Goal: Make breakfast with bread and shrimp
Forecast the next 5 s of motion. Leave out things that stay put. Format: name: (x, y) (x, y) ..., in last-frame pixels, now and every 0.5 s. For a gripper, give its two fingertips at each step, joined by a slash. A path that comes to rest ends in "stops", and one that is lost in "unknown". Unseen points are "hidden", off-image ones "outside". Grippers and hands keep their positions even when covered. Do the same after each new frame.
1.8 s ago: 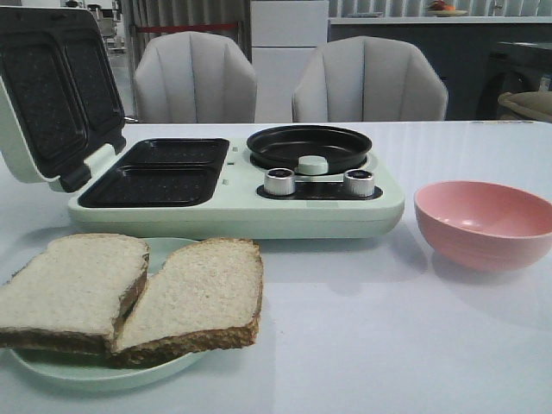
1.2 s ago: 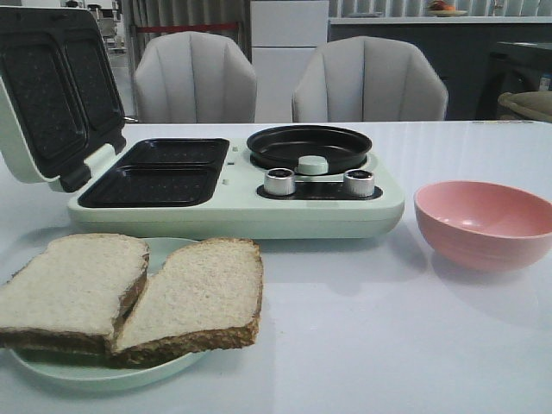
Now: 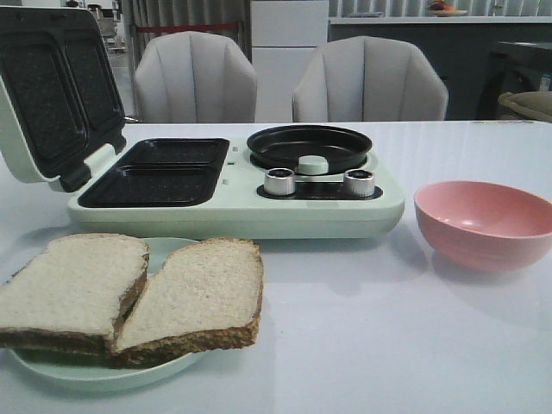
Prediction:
bread slice: (72, 292) (72, 292) (72, 292) (72, 292) (72, 292) (72, 292) (72, 292) (75, 291) (92, 286) (101, 225) (109, 151)
bread slice: (195, 300) (195, 300) (195, 300) (195, 300) (195, 300) (195, 300) (195, 300) (197, 300) (210, 299) stops
robot's left gripper: outside outside outside outside outside outside outside (1, 295)/outside (36, 280)/(13, 355) (16, 291)/(8, 318) (12, 184)/(12, 210)

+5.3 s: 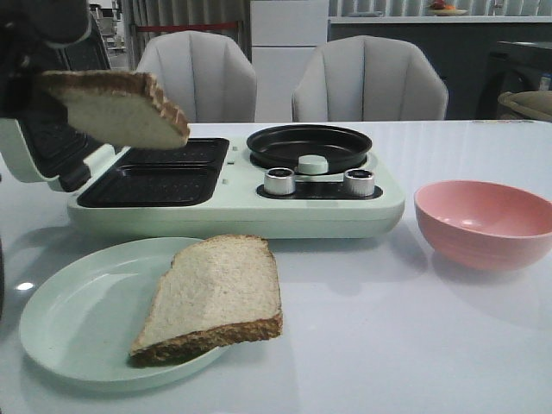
bread slice: (114, 108) (148, 82) (178, 113) (174, 138) (171, 144) (168, 150) stops
robot's left gripper: (44, 91)/(47, 115) (101, 53)/(105, 71) (148, 99)/(151, 113) (149, 126)/(154, 146) (130, 131)/(140, 170) (119, 115)/(141, 151) (98, 121)/(126, 153) outside outside outside outside

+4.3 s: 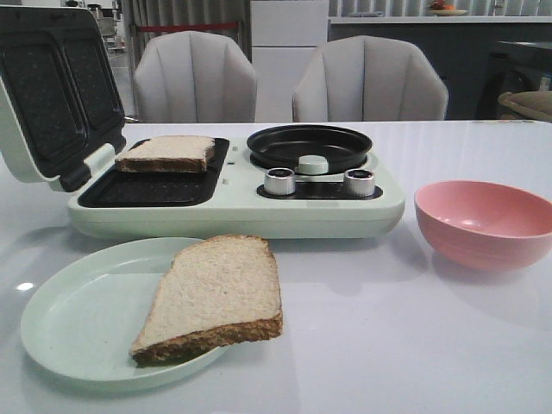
bread slice: (213, 298) (213, 298) (213, 298) (213, 298) (213, 298) (213, 298) (213, 298) (213, 298) (209, 300) (203, 300) (184, 209)
robot's right gripper: outside outside outside outside outside (498, 99)/outside (352, 216)/(417, 244) (262, 243)/(315, 277) (234, 250)/(278, 284) (244, 263)/(263, 277) (220, 168)/(237, 184)

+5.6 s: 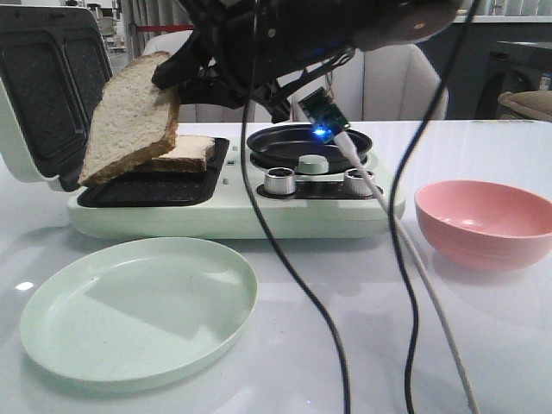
bread slice: (131, 120) (140, 153) (145, 172) stops
robot's right gripper: (160, 78)/(175, 93) (167, 131)/(203, 155) (164, 51)/(215, 72) outside outside outside outside stops

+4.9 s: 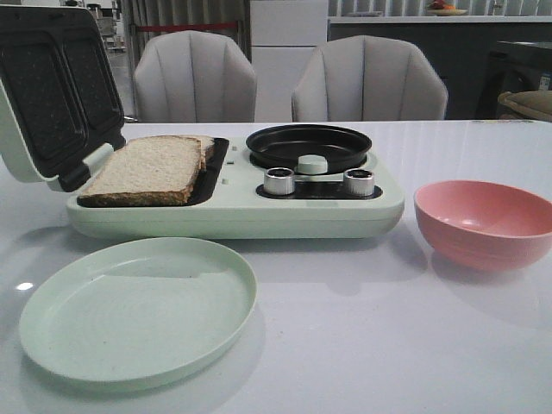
mint green sandwich maker lid: (54, 97) (54, 97) (58, 96) (144, 139) (154, 148) (152, 144) stops
robot's left gripper: outside outside outside/(6, 28) (110, 38)/(113, 23) (188, 138)/(195, 132) (150, 105)/(158, 102) outside outside outside stops

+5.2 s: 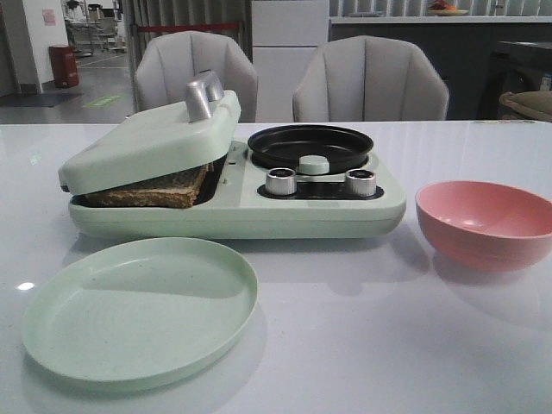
pink bowl: (486, 224) (486, 224) (486, 224) (477, 186) (463, 123) (447, 61) (356, 26) (348, 27) (325, 42) (333, 25) (342, 8)
shrimp: hidden hidden hidden hidden hidden (436, 76) (357, 57) (351, 61) (331, 94) (325, 119) (320, 143)
robot's right gripper: outside outside (539, 154)/outside (531, 230)/outside (532, 223)/(549, 229) (482, 68)/(498, 73) (381, 8)/(396, 10) (387, 14)/(402, 12) (330, 29)/(339, 15) (353, 32)/(366, 22) outside

